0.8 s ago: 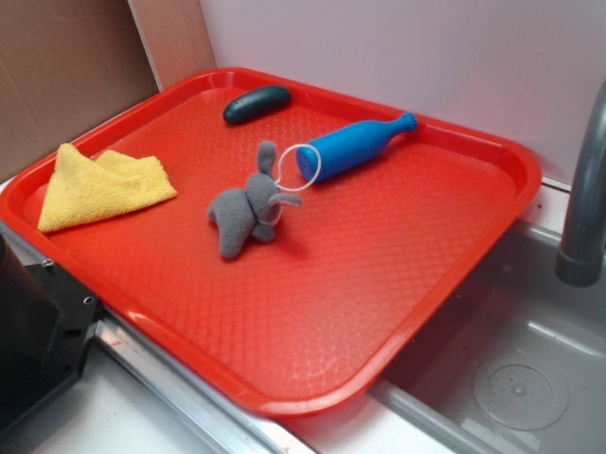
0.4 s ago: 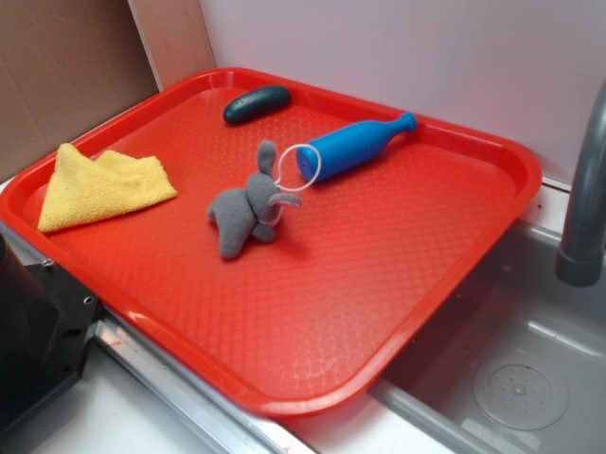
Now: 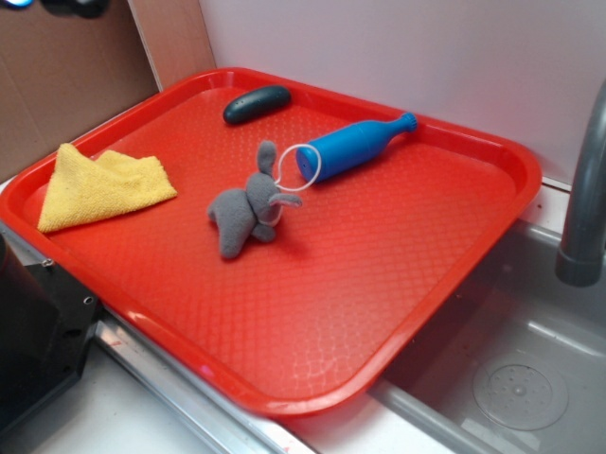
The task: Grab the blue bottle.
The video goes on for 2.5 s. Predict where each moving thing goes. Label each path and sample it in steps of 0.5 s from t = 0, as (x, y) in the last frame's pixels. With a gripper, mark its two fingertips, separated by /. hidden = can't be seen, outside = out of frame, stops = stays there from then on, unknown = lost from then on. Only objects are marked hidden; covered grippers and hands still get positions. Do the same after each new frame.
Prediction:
blue plastic bottle: (351, 148) (351, 148) (351, 148) (351, 149) (330, 155) (262, 92)
robot's right gripper: (52, 27)/(108, 35) (189, 66)/(237, 76) (277, 111)/(322, 132) (345, 168)/(381, 188) (323, 171)/(357, 188) (233, 108)/(282, 115)

